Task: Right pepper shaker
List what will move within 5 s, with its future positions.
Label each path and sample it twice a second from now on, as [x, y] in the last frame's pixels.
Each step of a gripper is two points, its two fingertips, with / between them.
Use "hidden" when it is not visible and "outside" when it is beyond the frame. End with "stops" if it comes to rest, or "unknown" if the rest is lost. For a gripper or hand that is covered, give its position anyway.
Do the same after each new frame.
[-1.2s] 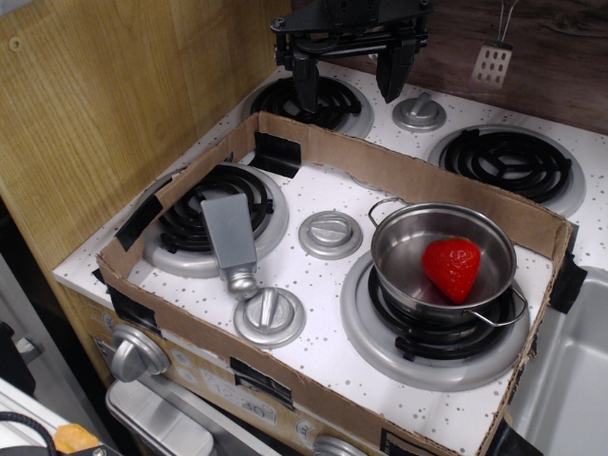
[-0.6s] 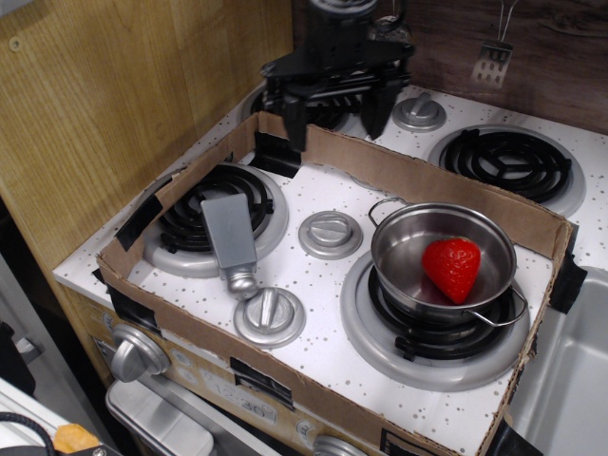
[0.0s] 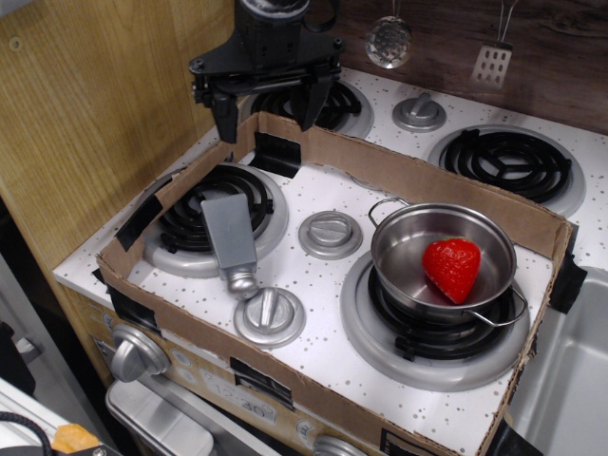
gray pepper shaker with silver cap: [231, 242] [231, 242] [231, 242] [229, 243] [233, 241] [239, 234] [251, 209] [259, 219] [263, 220] [252, 201] [227, 178]
black robot gripper: [229, 142]/[306, 130] [195, 195]/[267, 179] [189, 218]/[259, 197] [183, 228]/[254, 204] [194, 235]/[256, 213] [208, 236]/[261, 216] [217, 213]/[271, 191] [227, 222]/[281, 202] [232, 229]/[286, 210] [223, 225]/[276, 206] [198, 202]/[253, 185]

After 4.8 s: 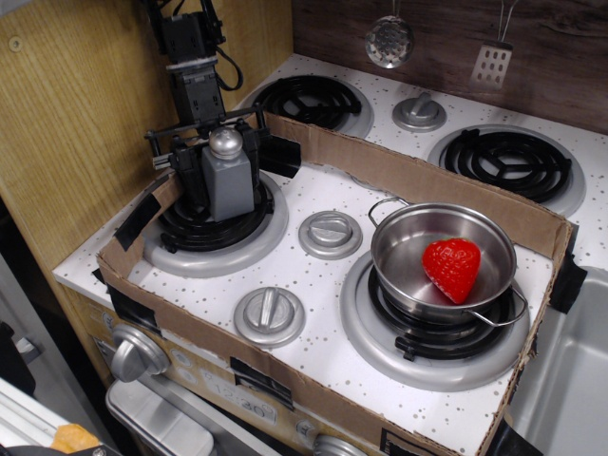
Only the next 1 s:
black robot gripper: [201, 206]/[255, 190] [193, 195]/[251, 178] [185, 183]/[247, 166]

